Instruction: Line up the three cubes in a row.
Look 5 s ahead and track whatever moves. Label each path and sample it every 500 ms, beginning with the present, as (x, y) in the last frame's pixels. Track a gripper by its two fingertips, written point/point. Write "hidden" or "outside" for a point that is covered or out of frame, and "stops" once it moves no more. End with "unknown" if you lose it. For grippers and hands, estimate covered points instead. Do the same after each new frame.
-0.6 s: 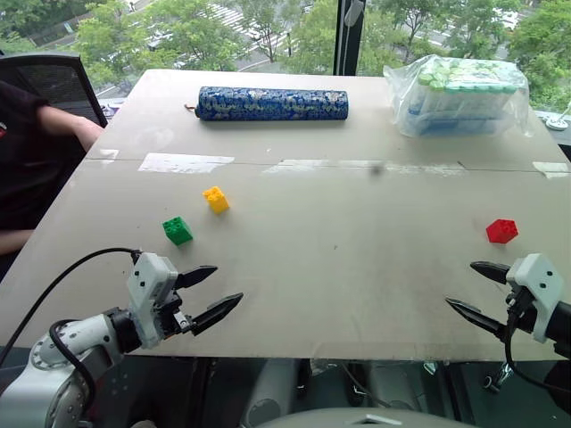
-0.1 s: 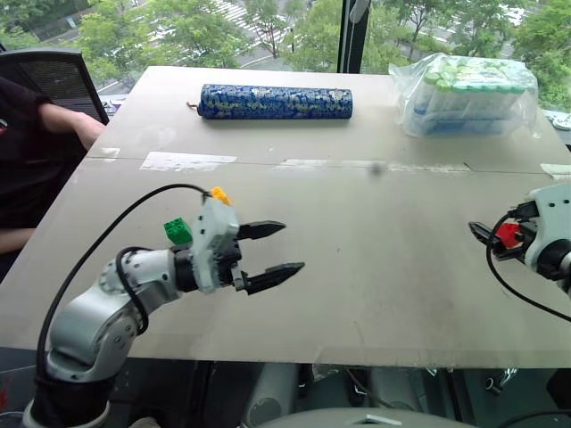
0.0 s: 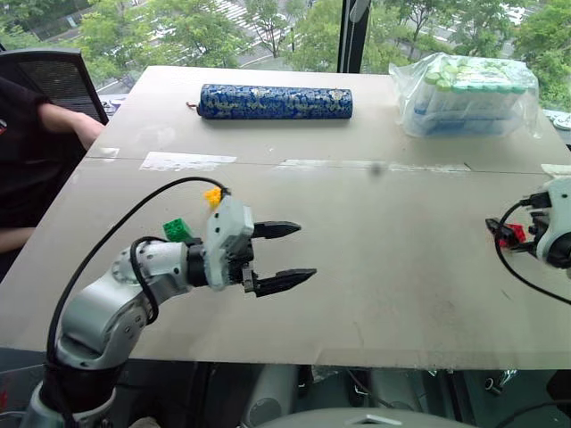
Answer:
red cube: (507, 234) (482, 226) (458, 219) (411, 213) (386, 220) (367, 226) stops
green cube: (178, 231) (178, 231) (178, 231) (178, 231) (178, 231) (178, 231) (178, 231) (178, 231) (177, 230) (196, 226) (295, 227)
left gripper: (302, 227)/(317, 270) (299, 230)/(316, 272) (297, 234)/(315, 274) (290, 236)/(310, 276) (277, 240)/(299, 279) (262, 240)/(286, 276) (221, 224)/(251, 247) (152, 215)/(190, 217) (153, 223)/(185, 217) (187, 224)/(204, 223) (291, 218)/(302, 235)
right gripper: (523, 217)/(486, 220) (493, 214)/(467, 220) (464, 211)/(447, 220) (414, 203)/(404, 219) (386, 208)/(383, 228) (362, 211)/(365, 238) (361, 208)/(362, 250) (362, 209)/(358, 264) (362, 209)/(359, 266) (368, 207)/(365, 264) (393, 217)/(379, 264)

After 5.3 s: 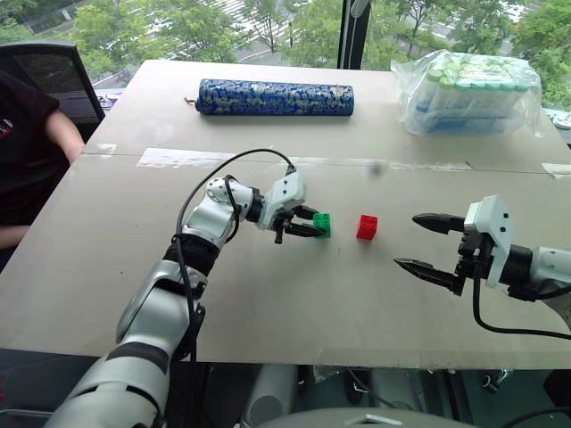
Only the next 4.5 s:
yellow cube: hidden hidden hidden (217, 198) (217, 198) (218, 196) (218, 196) (271, 209) (280, 215) (277, 218)
left gripper: (320, 215)/(326, 233) (324, 206)/(327, 223) (328, 203)/(328, 233) (229, 152)/(258, 168) (204, 174)/(240, 179) (211, 185)/(238, 195) (216, 191)/(235, 201) (271, 203)/(284, 220) (286, 207)/(291, 228) (288, 210)/(288, 235)
right gripper: (412, 218)/(393, 259) (411, 220)/(391, 262) (416, 225)/(395, 266) (405, 224)/(385, 267) (396, 222)/(380, 266) (393, 222)/(377, 267) (391, 226)/(373, 272) (396, 225)/(377, 270) (401, 225)/(380, 271) (407, 226)/(385, 271)

